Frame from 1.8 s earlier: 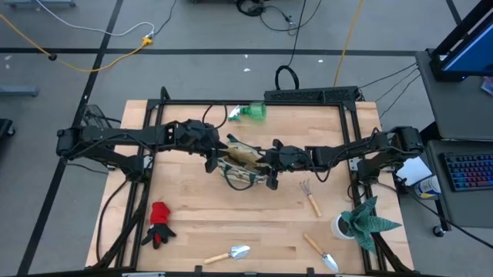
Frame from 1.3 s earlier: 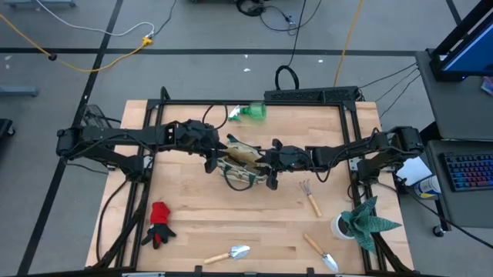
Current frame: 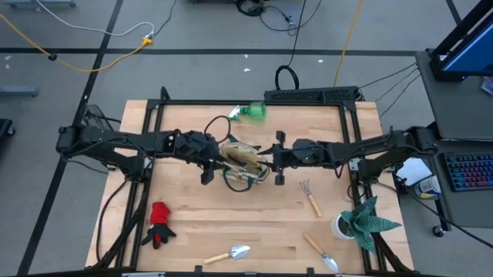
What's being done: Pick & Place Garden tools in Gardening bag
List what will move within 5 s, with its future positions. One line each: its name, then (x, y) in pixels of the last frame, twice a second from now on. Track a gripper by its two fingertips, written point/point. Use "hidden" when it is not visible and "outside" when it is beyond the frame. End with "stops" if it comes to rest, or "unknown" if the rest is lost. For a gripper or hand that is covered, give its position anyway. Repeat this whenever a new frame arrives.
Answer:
robot's left gripper: (227, 161)/(227, 167) (224, 172)/(225, 178) stops
robot's right gripper: (257, 161)/(257, 155) (258, 162)/(259, 155) (261, 166)/(262, 156) (274, 168)/(275, 159) (302, 179)/(304, 172) (308, 182)/(310, 175) (307, 183)/(309, 177) (305, 182)/(305, 179) (303, 181)/(303, 181) stops

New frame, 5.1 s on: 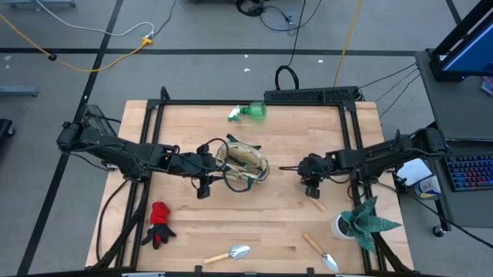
wooden-handled hand rake: (310, 196) (310, 195) (310, 195) (309, 194) (309, 194) (309, 193) (309, 193) (309, 193) (306, 191) (300, 186) (295, 181)
robot's right gripper: (301, 184)/(302, 180) (296, 183)/(296, 179) (294, 183)/(293, 179) (292, 185)/(291, 182) (290, 185)/(290, 181) (296, 185)/(296, 181) (306, 196)/(306, 189) (311, 196)/(312, 189) (315, 191)/(315, 188) (300, 188)/(300, 185) (290, 183)/(290, 180)

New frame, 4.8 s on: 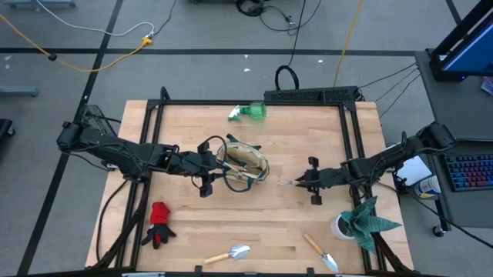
wooden-handled hand rake: (297, 184) (291, 177) (279, 171) (265, 164) (253, 158) (250, 156) (247, 155) stops
robot's left gripper: (226, 168)/(227, 174) (226, 168)/(227, 174) (228, 166)/(229, 173) (232, 152)/(234, 158) (238, 153)/(237, 159) (244, 149)/(244, 156) (250, 149)/(250, 156) (246, 146)/(246, 153) (250, 149)/(250, 155) stops
robot's right gripper: (296, 185)/(295, 182) (287, 178)/(287, 175) (277, 174)/(278, 171) (262, 169)/(262, 167) (256, 156)/(255, 153) (256, 152)/(256, 150) stops

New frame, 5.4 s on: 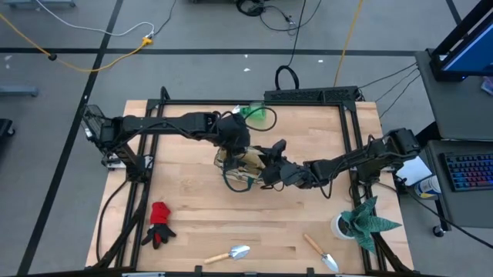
robot's left gripper: (242, 151)/(242, 152) (233, 153)/(233, 153) (232, 152)/(232, 153) (234, 155)/(234, 155) (235, 155)/(235, 155) (235, 148)/(235, 152) (235, 150)/(235, 154) (236, 153)/(235, 157) (240, 153)/(239, 158) (225, 167)/(225, 172) (222, 194)/(220, 199)
robot's right gripper: (258, 154)/(259, 149) (260, 168)/(260, 163) (270, 166)/(271, 161) (284, 159)/(285, 154) (284, 161)/(285, 157) (284, 161)/(285, 157) stops

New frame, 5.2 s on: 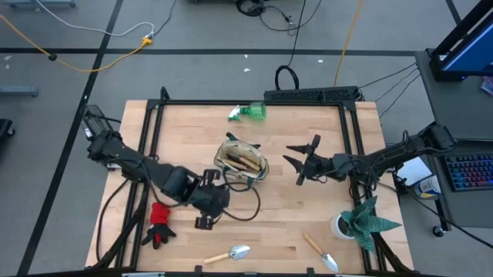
robot's left gripper: (222, 199)/(221, 205) (225, 222)/(225, 227) (228, 243)/(228, 248) (224, 255)/(225, 258) (223, 251)/(224, 255) (220, 252)/(220, 257) (223, 257)/(223, 262) (218, 258)/(219, 262) (218, 248)/(218, 253) (218, 234)/(216, 238) (217, 238)/(215, 242)
robot's right gripper: (283, 155)/(286, 147) (281, 150)/(284, 142) (282, 141)/(285, 134) stops

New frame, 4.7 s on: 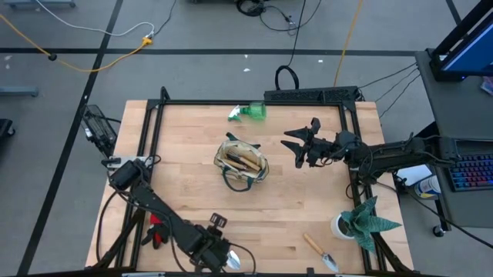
wide wooden-handled trowel: (223, 253) (223, 253) (229, 250) (235, 246) (242, 237) (244, 227) (242, 207) (240, 189) (241, 172) (241, 163) (241, 160)
robot's left gripper: (217, 237)/(214, 241) (217, 238)/(215, 242) (219, 239)/(216, 243) (222, 236)/(221, 241) (228, 227)/(226, 231) (230, 221)/(229, 225) (233, 202)/(232, 207) (228, 186)/(228, 190) (227, 167)/(227, 171) (227, 150)/(227, 154) (230, 150)/(228, 154)

